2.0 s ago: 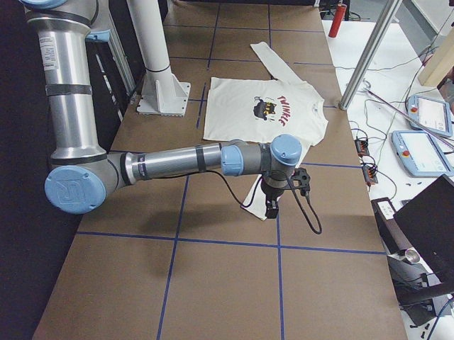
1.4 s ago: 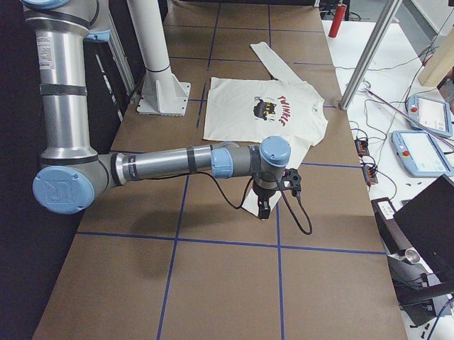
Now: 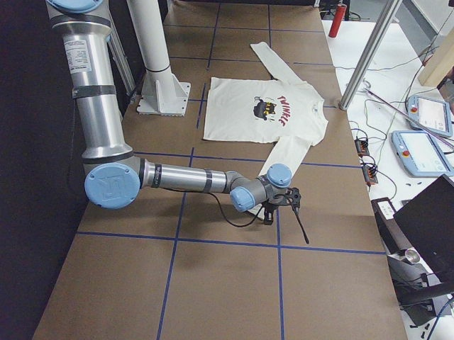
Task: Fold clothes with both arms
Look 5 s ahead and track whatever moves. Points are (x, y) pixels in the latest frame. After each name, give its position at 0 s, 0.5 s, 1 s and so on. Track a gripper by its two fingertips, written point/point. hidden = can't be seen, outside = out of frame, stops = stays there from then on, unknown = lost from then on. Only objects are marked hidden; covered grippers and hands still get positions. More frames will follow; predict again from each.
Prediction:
robot's left gripper: outside outside outside outside outside (269, 2)/(265, 6) (264, 27)/(262, 33) (262, 38)/(261, 44) (263, 41)/(262, 45) (264, 44)/(264, 44) (266, 45)/(266, 45)
robot's right gripper: (266, 206)/(266, 221) (263, 213)/(263, 219) (271, 188)/(271, 188) (288, 109)/(288, 109) (276, 69)/(276, 70) (270, 59)/(269, 66) (272, 46)/(268, 61) (271, 63)/(267, 78) (270, 65)/(266, 81) (270, 68)/(266, 83) (270, 75)/(266, 92)

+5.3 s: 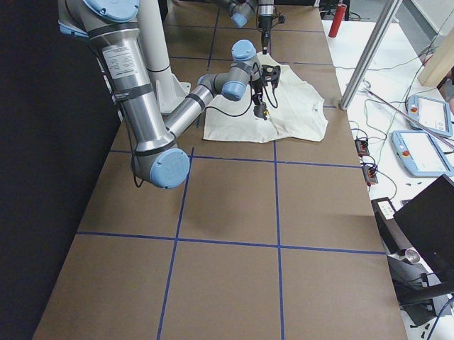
robot's left gripper: (264, 56)/(264, 56) (261, 93)/(261, 93) (261, 118)/(262, 118) (263, 96)/(265, 97) (258, 64)/(260, 65) (255, 56)/(257, 57) (255, 55)/(257, 56) (254, 55)/(257, 56) (254, 54)/(257, 55) (254, 55)/(256, 56) (242, 60)/(247, 61)
robot's right gripper: (266, 87)/(263, 104) (261, 113)/(259, 132) (258, 123)/(256, 143) (252, 119)/(249, 138) (233, 111)/(227, 128) (211, 119)/(204, 132) (204, 128)/(197, 138) (206, 132)/(199, 142) (207, 134)/(200, 143) (205, 139)/(205, 139) (206, 134)/(206, 134)

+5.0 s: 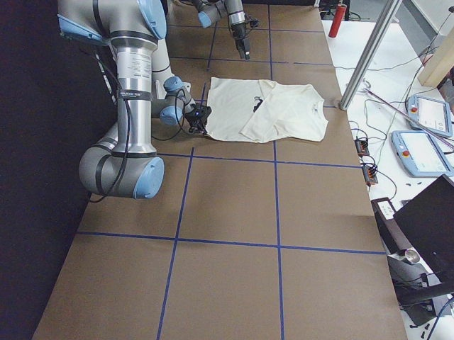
cream long-sleeve shirt: (264, 112) (264, 112) (264, 112) (264, 112) (264, 112) (264, 112) (264, 111) (262, 108) (259, 106) (259, 103) (267, 104)
robot's left gripper: (243, 59)/(247, 60) (223, 65)/(227, 70) (218, 69)/(222, 75) (214, 73)/(217, 78) (211, 75)/(214, 81) (212, 78)/(213, 80) (211, 77)/(211, 77) (205, 63)/(205, 63) (199, 61)/(199, 61) (230, 61)/(230, 61) (265, 64)/(265, 64)
robot's right gripper: (206, 134)/(206, 134) (208, 133)/(208, 133) (208, 132)/(208, 133) (208, 132)/(208, 132) (208, 132)/(207, 132) (208, 132)/(207, 132) (208, 130)/(208, 130) (202, 119)/(202, 119) (196, 111)/(195, 112) (224, 109)/(224, 110) (266, 117)/(266, 117)

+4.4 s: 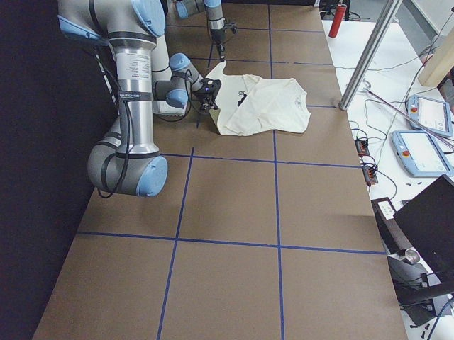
cream long-sleeve shirt: (258, 103) (266, 104) (274, 104) (278, 104) (279, 104) (279, 104) (279, 104) (279, 104) (279, 104) (275, 106) (265, 110)
robot's left gripper: (223, 62)/(223, 62) (260, 62)/(260, 62) (283, 70)/(283, 70) (290, 68)/(290, 68) stops
robot's right gripper: (217, 109)/(217, 109) (260, 116)/(259, 116) (289, 123)/(289, 124) (300, 127)/(300, 127) (301, 130)/(301, 130) (297, 118)/(295, 125) (275, 116)/(272, 124) (267, 126)/(263, 134) (261, 127)/(257, 135) (254, 130)/(254, 131) (244, 123)/(244, 123)

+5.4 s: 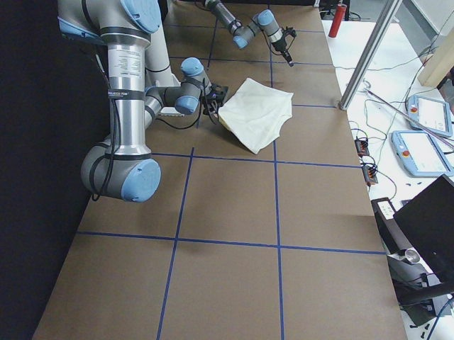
cream long-sleeve shirt: (257, 113) (243, 116) (230, 120) (226, 120) (226, 120) (226, 120) (231, 117) (240, 112) (256, 105) (264, 102) (264, 102)
robot's left gripper: (291, 65)/(292, 67) (283, 63)/(285, 64) (254, 72)/(256, 72) (236, 82)/(238, 84) (234, 85)/(236, 87) (235, 86)/(236, 87) (238, 87)/(239, 87) (259, 79)/(259, 79) (295, 78)/(295, 79) (288, 73)/(289, 73) (279, 69)/(280, 69)
robot's right gripper: (216, 113)/(216, 113) (180, 108)/(180, 109) (196, 100)/(191, 113) (220, 101)/(214, 117) (222, 103)/(216, 118) (222, 102)/(216, 118) (222, 102)/(216, 118) (222, 101)/(216, 117) (223, 96)/(217, 112) (228, 97)/(220, 111) (230, 105)/(224, 115)

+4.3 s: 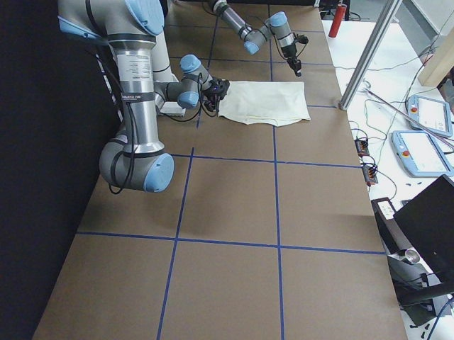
robot's left gripper: (297, 76)/(298, 77) (280, 69)/(282, 70) (278, 69)/(280, 69) (278, 69)/(280, 69) (278, 69)/(280, 70) (278, 69)/(279, 70) (278, 69)/(279, 70) (278, 69)/(279, 70) (278, 69)/(279, 69) (267, 69)/(269, 69) (239, 73)/(241, 73)
robot's right gripper: (226, 95)/(219, 111) (229, 101)/(222, 113) (230, 109)/(224, 118) (228, 111)/(223, 119) (227, 113)/(223, 119) (227, 112)/(224, 117) (228, 113)/(224, 118) (228, 114)/(225, 119) (226, 115)/(226, 116) (227, 108)/(226, 108) (227, 107)/(227, 108)

